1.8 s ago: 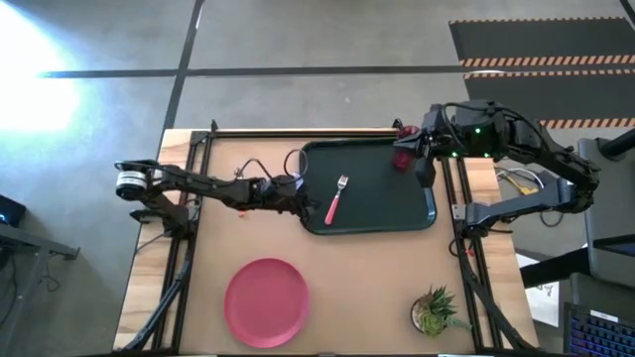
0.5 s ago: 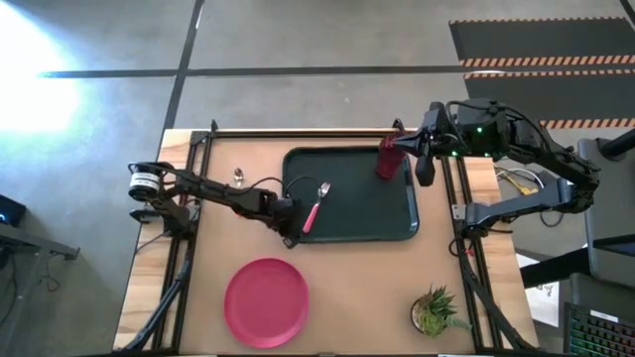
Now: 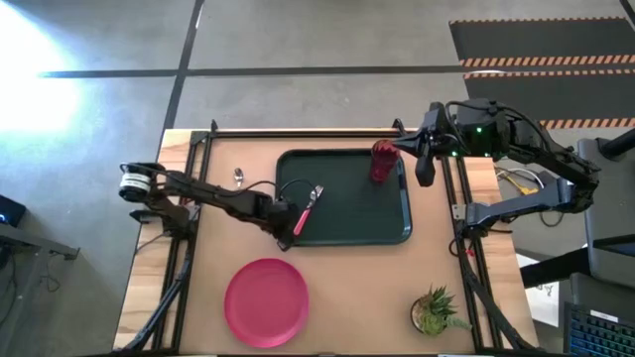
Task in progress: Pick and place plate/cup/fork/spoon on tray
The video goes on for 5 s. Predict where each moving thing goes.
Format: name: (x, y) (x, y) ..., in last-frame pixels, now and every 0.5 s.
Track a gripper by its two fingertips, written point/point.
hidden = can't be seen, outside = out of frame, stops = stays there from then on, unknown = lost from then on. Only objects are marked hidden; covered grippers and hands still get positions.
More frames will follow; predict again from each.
left gripper: (290, 231)/(286, 235) (279, 201)/(277, 206) (244, 194)/(241, 199) (245, 206)/(238, 213) (249, 203)/(237, 209) (252, 202)/(236, 206) (254, 204)/(236, 207) (254, 205)/(238, 207) (255, 204)/(240, 207) (256, 198)/(242, 201) (257, 189)/(243, 193)
right gripper: (391, 142)/(392, 145) (380, 156)/(381, 159) (364, 163)/(365, 166) (362, 160)/(363, 163) (366, 166)/(367, 169) (369, 172)/(370, 175) stops

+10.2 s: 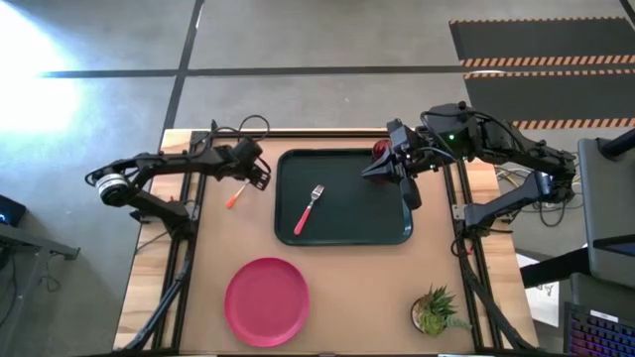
orange-handled spoon: (241, 187) (242, 187) (243, 187) (242, 183) (250, 186) (277, 194) (296, 202) stops
left gripper: (251, 182)/(245, 178) (251, 183)/(246, 179) (252, 183)/(247, 179) (249, 178)/(244, 175) (255, 180)/(251, 177) (284, 189)/(279, 186) (303, 197)/(298, 194) (305, 199)/(299, 196) (306, 194)/(298, 190) (309, 184)/(298, 180) (298, 166)/(285, 159)
right gripper: (361, 174)/(362, 177) (359, 171)/(360, 174) (359, 171)/(360, 174) (359, 171)/(360, 174) (359, 172)/(360, 175) (362, 175)/(363, 178) (366, 181)/(367, 184) (369, 184)/(370, 187) stops

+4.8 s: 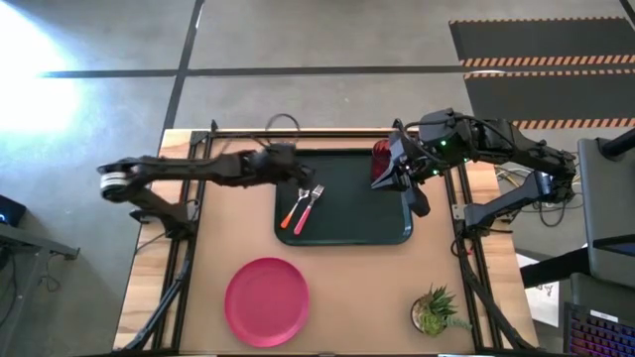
left gripper: (312, 178)/(299, 174) (278, 149)/(265, 139) (256, 146)/(244, 136) (247, 151)/(235, 139) (232, 150)/(222, 137) (231, 151)/(221, 138) (234, 176)/(223, 161) (247, 212)/(242, 194) (261, 237)/(257, 223) (268, 255)/(269, 242) (280, 264)/(285, 253)
right gripper: (371, 185)/(372, 188) (368, 193)/(370, 198) (335, 223)/(339, 234) (301, 244)/(309, 254) (284, 252)/(295, 261) (282, 254)/(295, 262) (278, 247)/(289, 261) (292, 217)/(298, 225) (312, 204)/(316, 208) (318, 202)/(321, 206) (323, 202)/(326, 206)

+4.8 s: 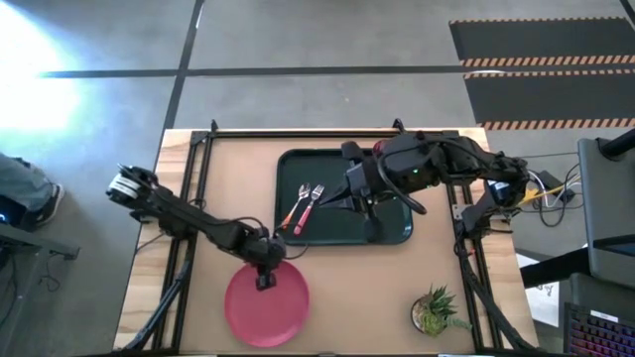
pink plate: (267, 302) (277, 295) (287, 288) stops
left gripper: (272, 265)/(276, 253) (293, 264)/(299, 253) (314, 263)/(321, 254) (286, 230)/(289, 225) (258, 198)/(257, 197) (247, 184)/(244, 185) stops
right gripper: (319, 202)/(321, 206) (329, 201)/(332, 205) (339, 199)/(343, 204) (332, 223)/(338, 227) (324, 246)/(332, 251) (318, 268)/(328, 268) (313, 288)/(325, 282) (318, 276)/(330, 272) (322, 263)/(334, 263) (321, 261)/(333, 262) (318, 268)/(329, 267)

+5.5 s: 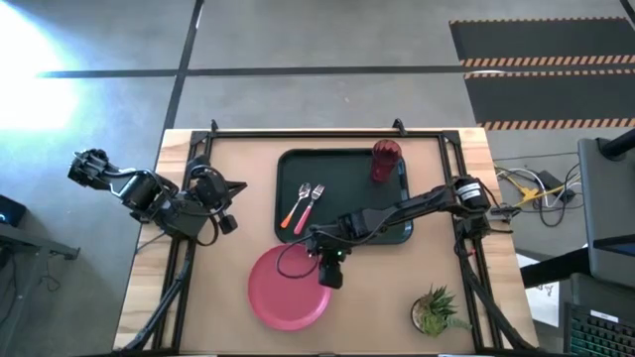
dark green tray: (343, 197) (343, 197) (343, 197) (343, 197) (343, 197) (343, 197) (343, 197) (343, 198) (343, 201) (342, 206) (342, 210)
red translucent cup: (383, 162) (383, 162) (383, 162) (383, 162) (383, 162) (383, 162) (383, 162) (384, 162) (385, 166) (386, 172) (387, 177)
pink plate: (290, 287) (290, 287) (290, 287) (313, 304) (328, 284) (336, 239) (343, 211) (350, 205) (351, 209) (348, 214) (345, 218)
right gripper: (319, 267)/(329, 266) (319, 267)/(328, 265) (319, 269)/(323, 267) (322, 272)/(327, 270) (328, 250)/(333, 248) (335, 211)/(340, 209) (341, 185)/(346, 183) (347, 179)/(352, 177) (348, 182)/(353, 180) (346, 186)/(351, 184) (344, 190)/(349, 188)

